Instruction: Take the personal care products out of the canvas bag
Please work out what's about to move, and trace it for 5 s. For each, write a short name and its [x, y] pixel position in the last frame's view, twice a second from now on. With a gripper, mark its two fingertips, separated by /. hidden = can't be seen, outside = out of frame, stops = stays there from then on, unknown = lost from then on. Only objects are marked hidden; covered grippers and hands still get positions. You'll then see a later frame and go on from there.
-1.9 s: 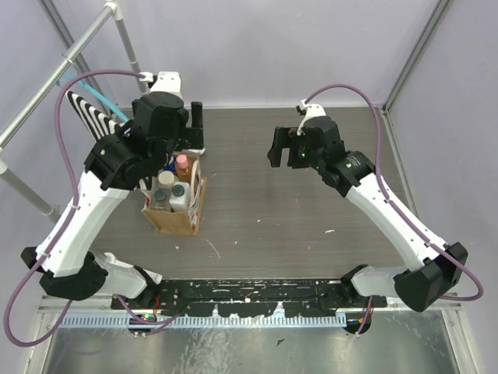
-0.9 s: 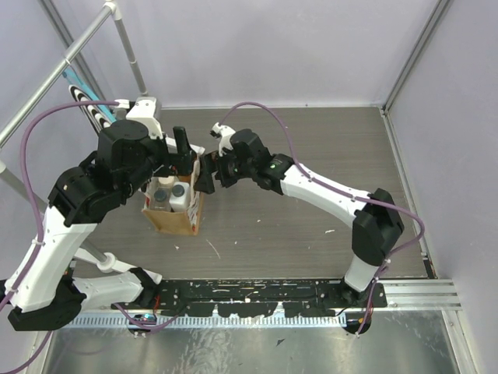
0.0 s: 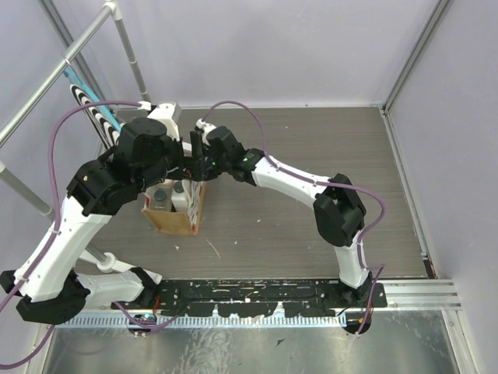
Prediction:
brown canvas bag: [176, 198] [177, 198] [177, 198] [177, 198] [207, 192] [237, 186] [244, 185] stops
clear bottle with dark cap: [162, 207] [162, 207] [162, 207] [162, 207] [191, 201] [223, 194] [232, 192] stops
white bottle with dark cap: [180, 199] [179, 200] [179, 200] [179, 200] [208, 197] [242, 190] [252, 187] stops
pale green bottle with cream cap: [167, 187] [167, 187] hidden hidden hidden [240, 177] hidden [240, 177] stops
orange and blue spray bottle: hidden hidden hidden hidden [222, 164] [235, 161] [244, 159] stops
robot's left gripper: [180, 159]/[211, 161] [182, 162]/[213, 164] [189, 165]/[218, 168] [190, 167]/[220, 170] [195, 168]/[225, 172] [210, 175]/[238, 179] [217, 180]/[243, 183] [223, 183]/[237, 184] [218, 182]/[244, 184] [217, 178]/[244, 180] [216, 175]/[243, 176]
robot's right gripper: [187, 179]/[192, 177] [203, 181]/[203, 181] [205, 181]/[225, 178] [197, 180]/[203, 179] [225, 182]/[228, 182] [266, 163]/[285, 164] [262, 137]/[281, 135] [242, 145]/[256, 144] [253, 151]/[269, 149] [249, 164]/[270, 161] [249, 162]/[265, 159]

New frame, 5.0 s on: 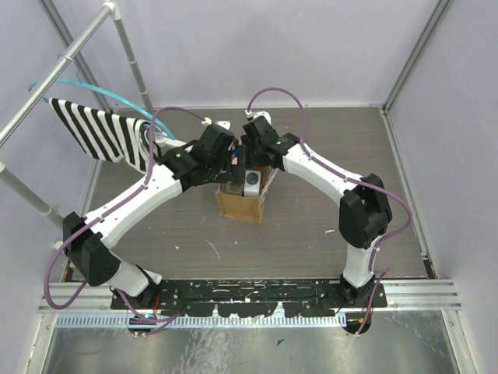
peach bottle with pink cap: hidden [285, 128] [311, 164] [306, 174] [303, 174] stops
clear bottle with dark cap: [232, 192] [232, 192] [232, 192] [232, 192] [227, 175] [215, 182] [207, 202] [203, 213] stops
white bottle with dark cap: [252, 187] [252, 187] [254, 187] [254, 187] [252, 187] [252, 187] [252, 187] [254, 186] [262, 155] [334, 146] [331, 173]
robot's left gripper: [216, 175]/[243, 176] [231, 176]/[243, 177] [227, 183]/[244, 186] [229, 191]/[242, 193] [219, 174]/[234, 176] [172, 161]/[189, 160] [185, 196]/[200, 196] [193, 208]/[207, 208] [191, 200]/[215, 199] [202, 165]/[219, 165] [235, 167]/[255, 170]
robot's right gripper: [250, 162]/[266, 159] [282, 116]/[302, 115] [305, 153]/[323, 154] [300, 166]/[317, 168] [287, 158]/[316, 159] [245, 153]/[274, 146] [238, 179]/[264, 172] [246, 183]/[260, 180] [255, 136]/[272, 133] [337, 122]/[354, 126] [328, 158]/[343, 162]

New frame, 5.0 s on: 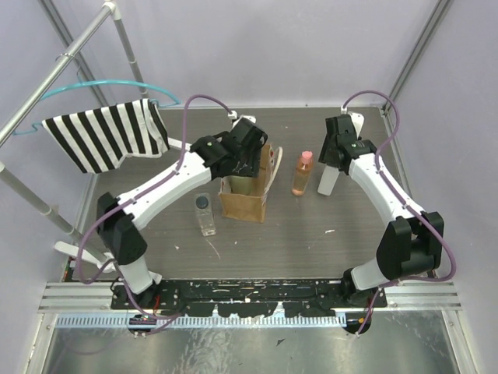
clear bottle with dark cap: [205, 215] [205, 215] [205, 215] [205, 215] [205, 215] [206, 212] [209, 215] [223, 222] [232, 231] stops
pale green bottle with cream cap: [241, 177] [241, 177] [237, 168] [213, 136] [190, 169] [185, 196] [191, 204] [196, 207] [194, 206] [193, 206] hidden
orange and blue spray bottle: hidden hidden hidden [244, 159] [244, 159] [244, 159] [254, 143] [279, 112] [291, 142] [295, 150] [295, 150]
robot's left gripper: [235, 168]/[254, 170] [234, 169]/[246, 170] [232, 164]/[244, 165] [183, 128]/[198, 128] [171, 159]/[187, 160] [172, 186]/[186, 185] [182, 192]/[195, 192] [179, 199]/[207, 196] [171, 179]/[200, 174] [200, 204]/[228, 209] [198, 216]/[225, 222]
robot's right gripper: [327, 159]/[342, 163] [318, 165]/[339, 171] [297, 143]/[326, 147] [252, 136]/[280, 132] [228, 153]/[253, 147] [238, 158]/[252, 155] [245, 136]/[262, 132] [280, 105]/[298, 105] [287, 140]/[303, 140] [284, 145]/[309, 145] [281, 138]/[311, 134]

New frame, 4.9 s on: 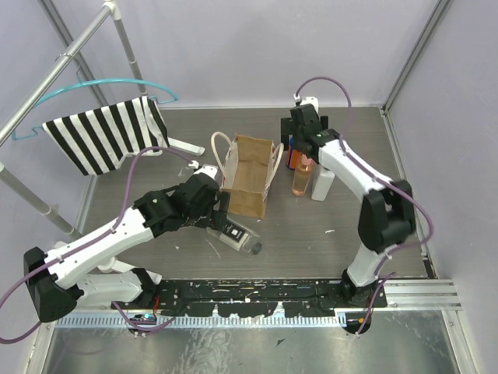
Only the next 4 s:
clear bottle with dark cap: [234, 233] [234, 233] [234, 233] [233, 232] [231, 231] [230, 228] [229, 222] [223, 215] [214, 209]
robot's left gripper: [198, 215]/[225, 220] [190, 208]/[218, 212] [183, 207]/[212, 210] [177, 209]/[206, 211] [174, 211]/[203, 213] [173, 212]/[202, 214] [172, 211]/[201, 213] [168, 211]/[197, 212] [167, 211]/[196, 212]
robot's right gripper: [288, 143]/[315, 142] [280, 173]/[303, 162] [261, 244]/[277, 230] [253, 252]/[267, 237] [251, 255]/[262, 241] [251, 252]/[258, 243] [246, 228]/[254, 219] [229, 216]/[236, 206] [218, 204]/[225, 195]

